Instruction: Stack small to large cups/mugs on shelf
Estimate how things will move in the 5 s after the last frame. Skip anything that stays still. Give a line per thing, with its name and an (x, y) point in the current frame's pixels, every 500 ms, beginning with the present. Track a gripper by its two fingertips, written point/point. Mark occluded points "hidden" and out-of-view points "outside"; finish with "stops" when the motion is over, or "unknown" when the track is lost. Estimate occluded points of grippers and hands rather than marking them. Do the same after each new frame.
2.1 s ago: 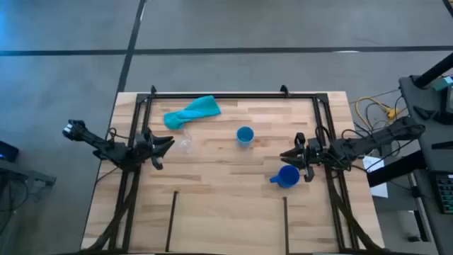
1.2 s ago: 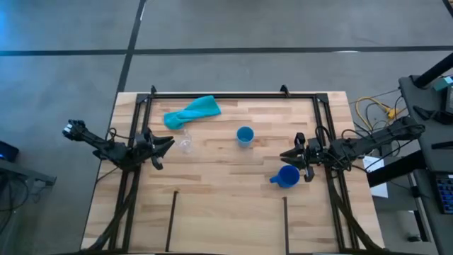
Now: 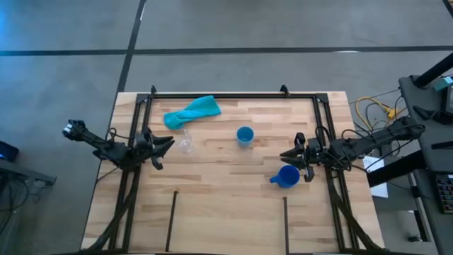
robot's left gripper: (173, 140)/(175, 142) (173, 139)/(175, 142) (165, 126)/(167, 129) (159, 103)/(162, 107) (163, 129)/(164, 133) (164, 145)/(165, 149) (175, 144)/(176, 148) (177, 140)/(178, 144) (180, 131)/(181, 135) (183, 134)/(183, 137) (192, 128)/(193, 131)
robot's right gripper: (280, 158)/(280, 155) (281, 156)/(280, 154) (284, 151)/(282, 149) (289, 139)/(289, 136) (289, 131)/(290, 127) (280, 138)/(281, 134) (271, 143)/(272, 139) (272, 143)/(273, 139) (272, 141)/(273, 137) (271, 136)/(272, 133) (271, 134)/(272, 130)

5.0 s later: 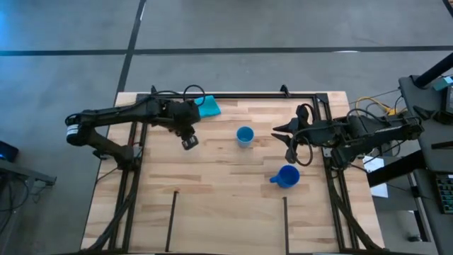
robot's left gripper: (192, 128)/(193, 131) (197, 124)/(199, 127) (193, 129)/(195, 132) (185, 137)/(186, 140) (187, 141)/(188, 144) (188, 141)/(189, 144) (187, 139)/(189, 142) (187, 142)/(189, 144) stops

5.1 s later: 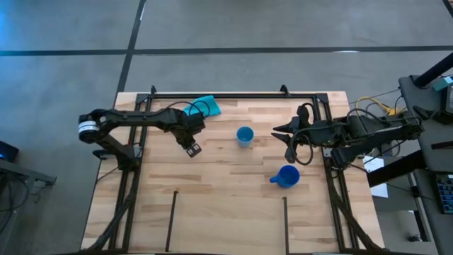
clear plastic cup: hidden hidden (197, 154) (198, 184) (198, 202) hidden hidden hidden hidden hidden (190, 213)
robot's left gripper: (190, 144)/(190, 144) (187, 146)/(187, 146) (192, 160)/(192, 160) (194, 193)/(194, 193) (191, 213)/(191, 213) (191, 225)/(191, 225) (188, 224)/(188, 224) (191, 227)/(191, 227) (193, 227)/(193, 228) (193, 224)/(194, 229) (192, 216)/(193, 220)

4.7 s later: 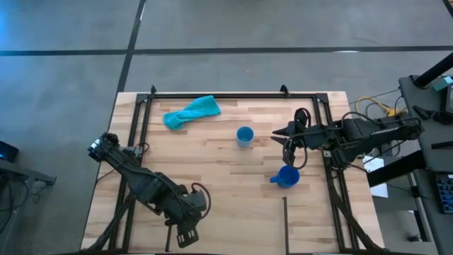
dark blue mug: (287, 176) (287, 176) (287, 176) (287, 176) (287, 176) (287, 176) (287, 176) (287, 176) (287, 176) (288, 164) (280, 159)
robot's left gripper: (192, 223)/(193, 228) (198, 197)/(199, 202) (206, 149)/(207, 154) (209, 136)/(210, 141) (210, 133)/(211, 138) (211, 132)/(212, 137) (213, 131)/(214, 136) stops
robot's right gripper: (270, 137)/(272, 133) (270, 142)/(271, 139) (270, 144)/(270, 140) (270, 148)/(271, 144) (286, 161)/(286, 158) (297, 175)/(297, 172) (296, 183)/(295, 180) (295, 186)/(294, 182) (293, 186)/(293, 184) (288, 183)/(288, 183) (282, 168)/(282, 168)

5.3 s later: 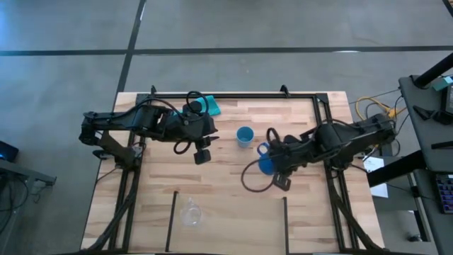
dark blue mug: (270, 161) (256, 176) (242, 191) (228, 203) (220, 210) (227, 216) stops
robot's left gripper: (217, 131)/(218, 136) (214, 131)/(215, 136) (203, 129)/(203, 134) (200, 128)/(200, 134) (197, 127)/(197, 132) (199, 128)/(199, 133) (199, 128)/(199, 133) (199, 128)/(199, 133) (200, 128)/(200, 134) (199, 145)/(198, 151) (199, 147)/(197, 152)
robot's right gripper: (271, 169)/(271, 169) (250, 177)/(250, 177) (242, 192)/(242, 192) (234, 209)/(234, 209) (223, 218)/(223, 217) (232, 223)/(232, 223) (234, 222)/(234, 222) (236, 222)/(236, 222) (236, 225)/(236, 224) (236, 226)/(235, 222) (231, 229)/(230, 224)

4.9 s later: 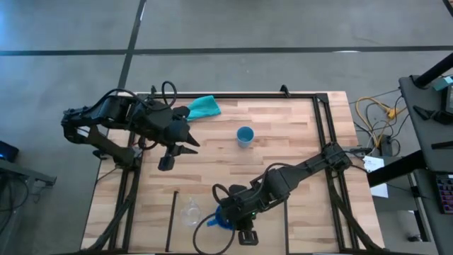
robot's left gripper: (199, 147)/(197, 152) (198, 147)/(197, 152) (198, 147)/(197, 152) (199, 147)/(197, 152) (198, 145)/(197, 151) (190, 132)/(190, 138) stops
robot's right gripper: (231, 229)/(230, 224) (230, 232)/(229, 226) (247, 201)/(247, 197) (246, 156)/(246, 152) (246, 135)/(246, 132) (246, 143)/(246, 141) (246, 144)/(246, 141) (243, 143)/(243, 140) (246, 145)/(246, 142) (246, 144)/(246, 144) (257, 146)/(257, 146)

